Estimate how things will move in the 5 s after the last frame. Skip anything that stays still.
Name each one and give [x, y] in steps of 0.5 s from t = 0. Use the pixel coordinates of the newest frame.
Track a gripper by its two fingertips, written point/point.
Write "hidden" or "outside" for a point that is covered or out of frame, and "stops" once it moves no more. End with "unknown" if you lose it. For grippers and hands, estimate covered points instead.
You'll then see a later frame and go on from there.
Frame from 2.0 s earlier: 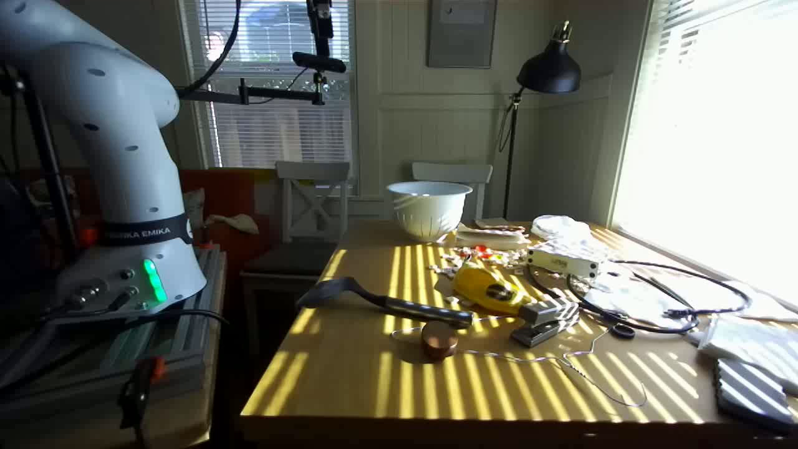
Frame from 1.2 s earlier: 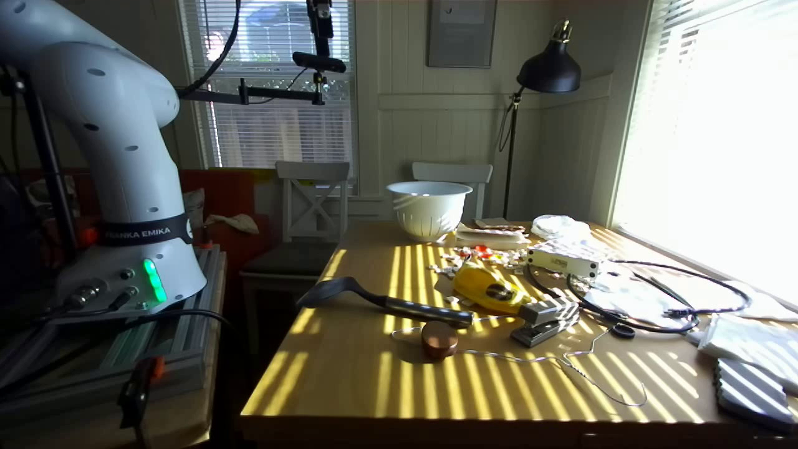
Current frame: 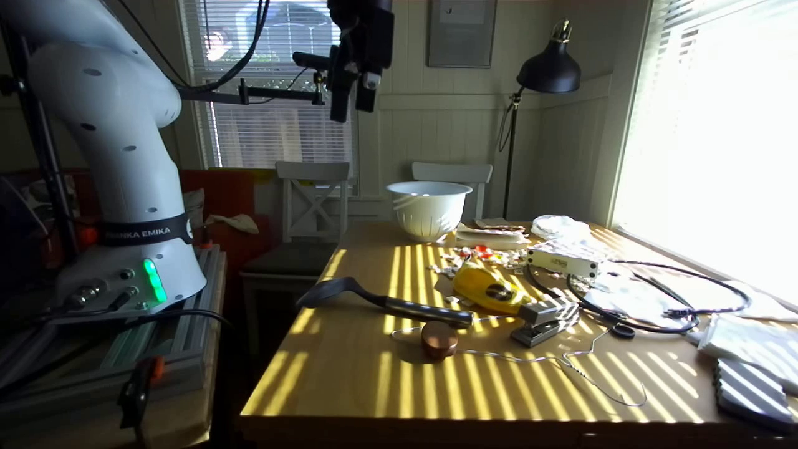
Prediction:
gripper: [365, 109]/[340, 120] [381, 120]/[338, 134] [426, 196]/[355, 197] [423, 248]/[353, 237] [436, 248]/[364, 241] [461, 285]/[393, 275] [469, 317]/[411, 303] [473, 321]/[415, 309] [475, 328]/[417, 320] [468, 335]/[411, 327] [469, 343]/[418, 335]

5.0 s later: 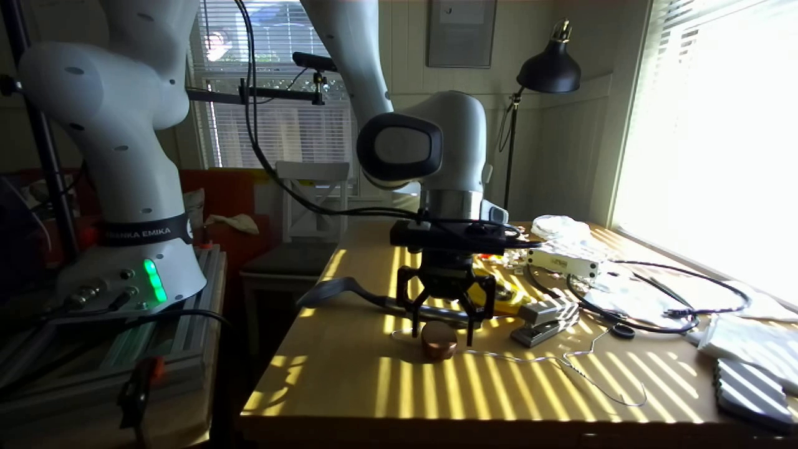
small round brown container: [439, 340] [445, 340] [455, 280] [465, 216] [469, 167] [455, 161] [445, 164] [442, 179] [439, 188] hidden hidden
gripper: [469, 343]/[418, 335] [464, 348]/[428, 342] [494, 279]/[460, 285] [496, 188]/[469, 198] [486, 167]/[459, 177] [485, 157]/[462, 168] [452, 161]/[435, 166] [449, 185]/[434, 187] [448, 198]/[434, 196] [457, 194]/[436, 190] [473, 157]/[451, 158]

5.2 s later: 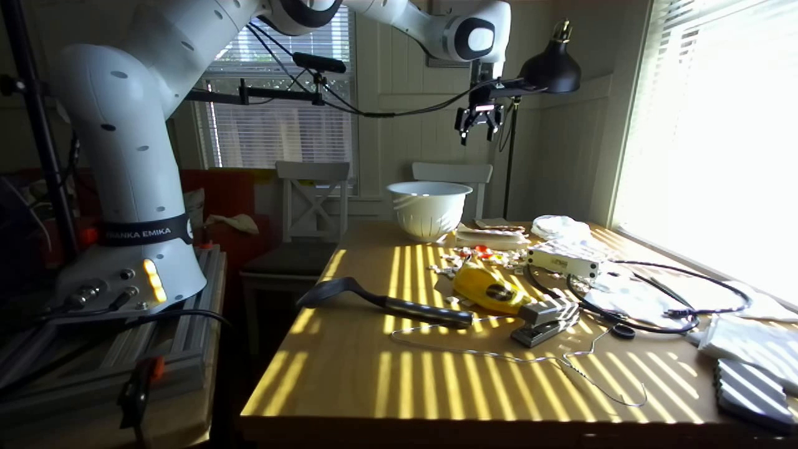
gripper: [489, 141]/[465, 145] [527, 137]/[496, 146] [536, 163]/[500, 170] [545, 174]/[508, 183] [558, 200]/[521, 211] [554, 196]/[518, 207] [558, 213]/[528, 222] [561, 231]/[533, 240] [562, 236]/[529, 245] [565, 241]/[530, 252] [566, 244]/[531, 258]

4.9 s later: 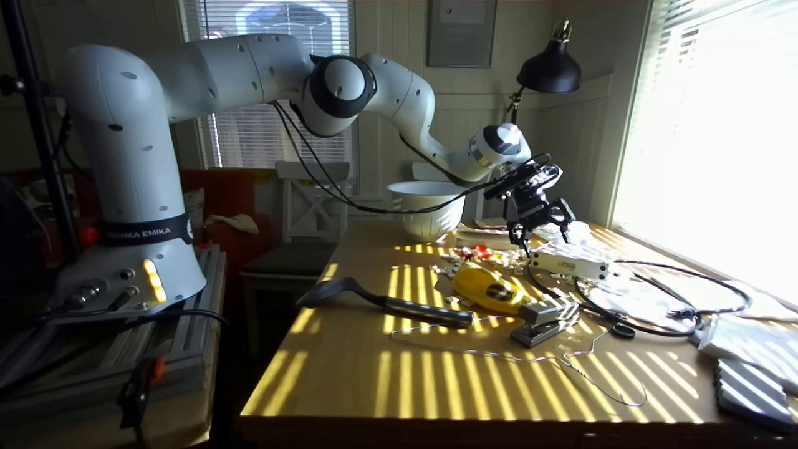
white floral napkin holder: [571, 262] [572, 262] [572, 262] [575, 263] [581, 265] [587, 266] [595, 262] [604, 253] [619, 207] [633, 172] [640, 160]
flat white packet: [752, 348] [752, 348] [752, 348] [754, 348] [761, 350] [767, 351] stops
gripper: [568, 241]/[533, 256] [567, 239]/[532, 253] [573, 235]/[539, 252] [574, 231]/[542, 251] [578, 237]/[545, 258] [583, 246]/[551, 267] [577, 229]/[565, 240] [579, 226]/[578, 227] [598, 193]/[597, 194] [599, 165]/[598, 165] [599, 163]/[598, 164]

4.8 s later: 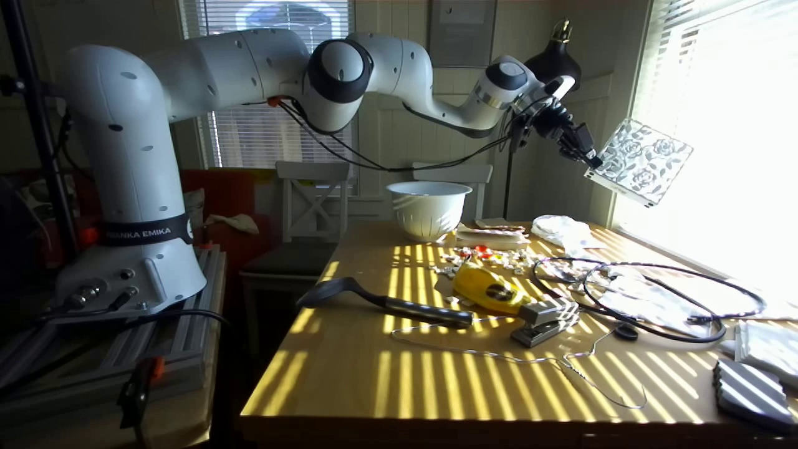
white floral napkin holder: [640, 162] [641, 157] [635, 175] [627, 186] [617, 186] [642, 187] [639, 198] [634, 209] [631, 218] stops
gripper: [599, 163]/[599, 164] [599, 165]/[599, 166] [596, 184]/[596, 184] [588, 193]/[588, 193] [578, 194]/[578, 194] [610, 199]/[610, 199] [614, 213]/[613, 213] [612, 218]/[611, 217] [592, 210]/[592, 210] [588, 216]/[588, 216] [599, 221]/[599, 221]

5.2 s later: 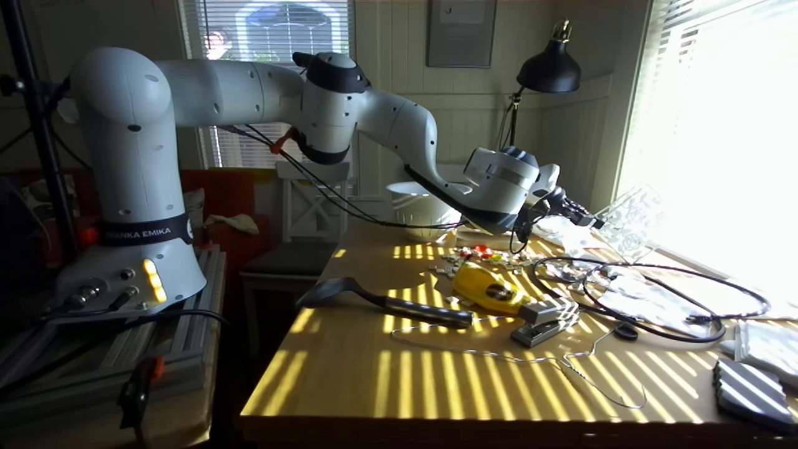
white floral napkin holder: [630, 224] [597, 229] [591, 226] [587, 223] [583, 222] [583, 226] [584, 231] [585, 240] [586, 249] stops
gripper: [598, 224]/[597, 224] [562, 254]/[561, 254] [560, 253]/[560, 253] [560, 240]/[560, 240] [557, 236]/[556, 235] [551, 250]/[550, 249] [559, 250]/[552, 245] [568, 242]/[551, 235] [572, 234]/[555, 225] [583, 253]/[571, 236] [584, 258]/[571, 238]

